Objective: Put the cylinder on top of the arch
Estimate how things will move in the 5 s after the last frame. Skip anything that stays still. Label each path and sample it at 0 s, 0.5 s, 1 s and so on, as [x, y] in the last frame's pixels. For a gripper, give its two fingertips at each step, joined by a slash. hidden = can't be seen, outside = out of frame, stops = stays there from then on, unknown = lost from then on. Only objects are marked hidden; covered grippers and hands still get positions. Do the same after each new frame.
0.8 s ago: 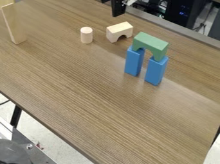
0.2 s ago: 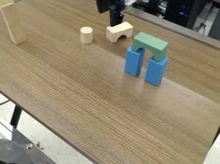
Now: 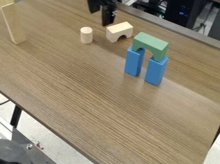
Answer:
wooden cylinder: [87, 35] [87, 35] [87, 35] [87, 35] [87, 34] [92, 30] [100, 25] [109, 19] [118, 14] [117, 17] [117, 21]
black robot gripper: [95, 12]/[108, 24] [82, 14]/[95, 26] [75, 18]/[88, 30] [76, 26]/[88, 39] [79, 30]/[89, 40] [85, 29]/[94, 36] [93, 24]/[103, 31] [102, 18]/[112, 25] [110, 13]/[121, 20] [109, 16]/[120, 25] [108, 20]/[120, 29]

